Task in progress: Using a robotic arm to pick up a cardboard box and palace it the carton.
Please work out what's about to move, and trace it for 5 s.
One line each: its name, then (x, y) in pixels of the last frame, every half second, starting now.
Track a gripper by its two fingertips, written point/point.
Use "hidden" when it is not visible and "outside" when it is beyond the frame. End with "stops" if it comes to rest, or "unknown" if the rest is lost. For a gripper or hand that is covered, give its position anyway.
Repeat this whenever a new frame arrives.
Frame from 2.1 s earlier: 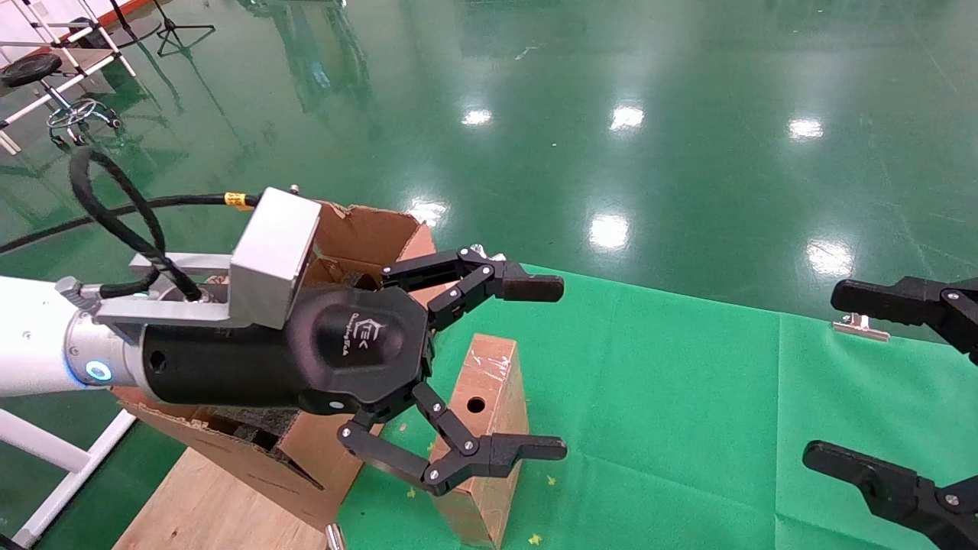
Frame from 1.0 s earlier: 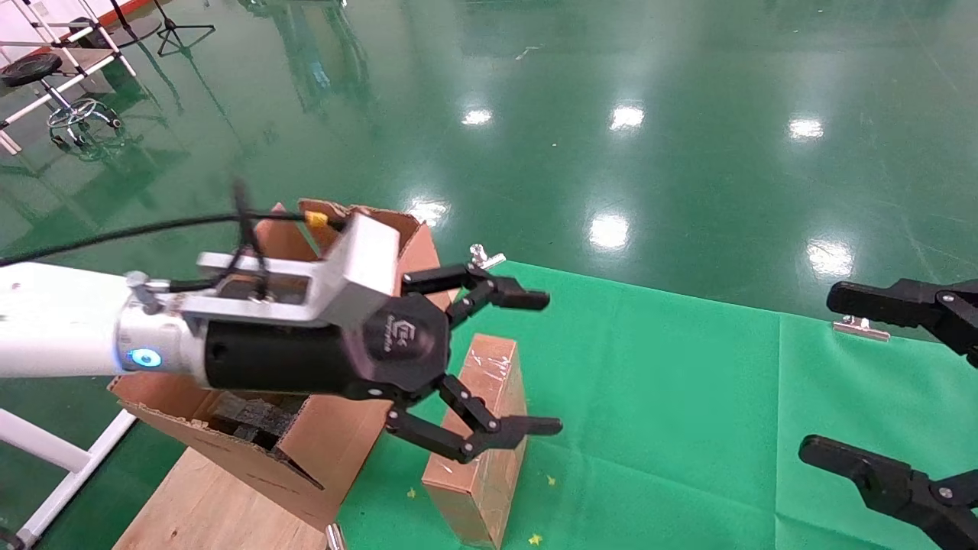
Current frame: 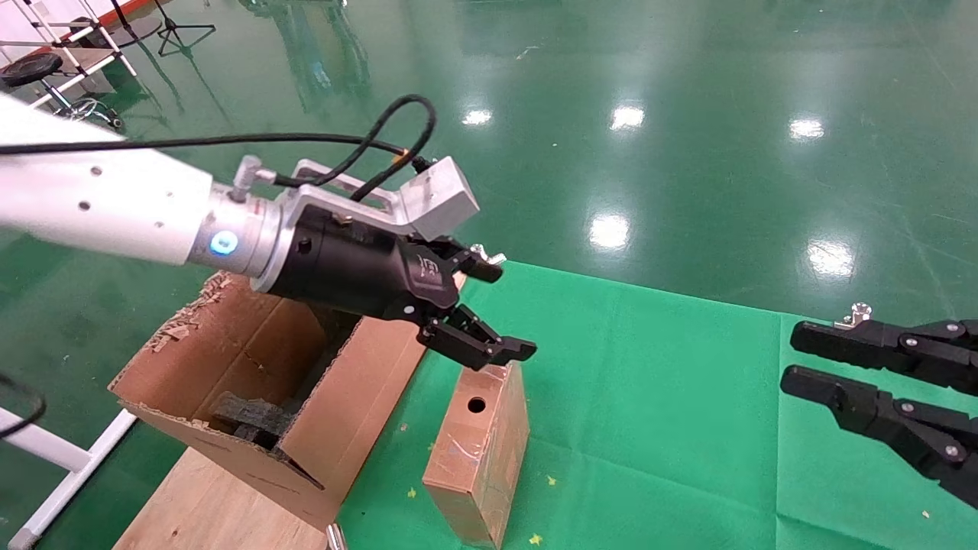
small cardboard box: (478, 440) (478, 440) (478, 440) (478, 440) (478, 440) (478, 440) (458, 354) (351, 268) (236, 278) (247, 310) (251, 320)
robot's left gripper: (518, 361)/(499, 295) (503, 378)/(464, 332) (513, 427)/(465, 384) (509, 436)/(462, 391) (509, 434)/(465, 392) (506, 428)/(474, 398) (478, 324)/(464, 310) (316, 169)/(306, 159) (239, 256)/(230, 247) (242, 277)/(232, 270) (246, 299)/(236, 292)
robot's right gripper: (932, 437)/(944, 383) (932, 414)/(935, 401) (932, 412)/(934, 404) (932, 411)/(934, 403) (932, 420)/(937, 396) (936, 452)/(953, 372) (957, 495)/outside (970, 513)/outside stops

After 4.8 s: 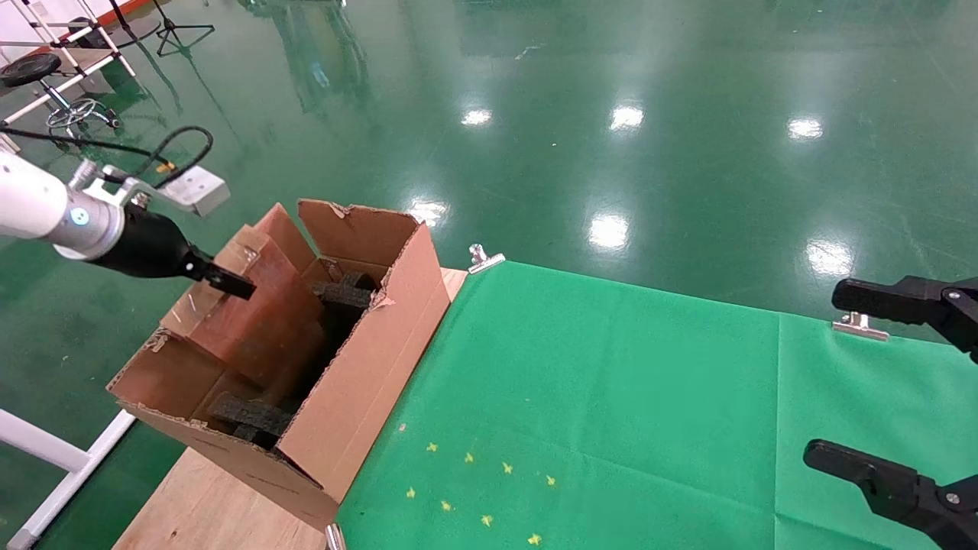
small cardboard box: (252, 313) (250, 331) (232, 336) (251, 351) (255, 356) (259, 355) (290, 361) (300, 364) stops
robot's left gripper: (245, 288)/(235, 280) (238, 314)/(228, 306) (227, 322)/(217, 315) (240, 345)/(231, 339) (256, 349)/(247, 343) (259, 350)/(246, 342) (265, 321)/(238, 304) (326, 264)/(294, 237) (358, 271)/(328, 239) (425, 289)/(401, 248) (484, 318)/(468, 261)

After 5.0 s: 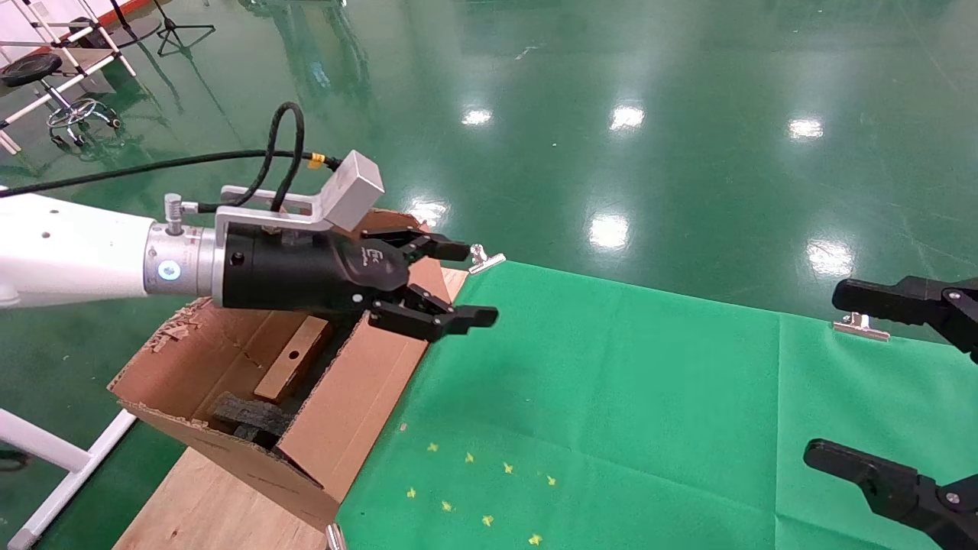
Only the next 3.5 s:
robot's left gripper: (484, 318)/(468, 261) (525, 368)/(517, 281) (537, 455)/(544, 320) (536, 473)/(545, 328) (536, 464)/(545, 323) stops

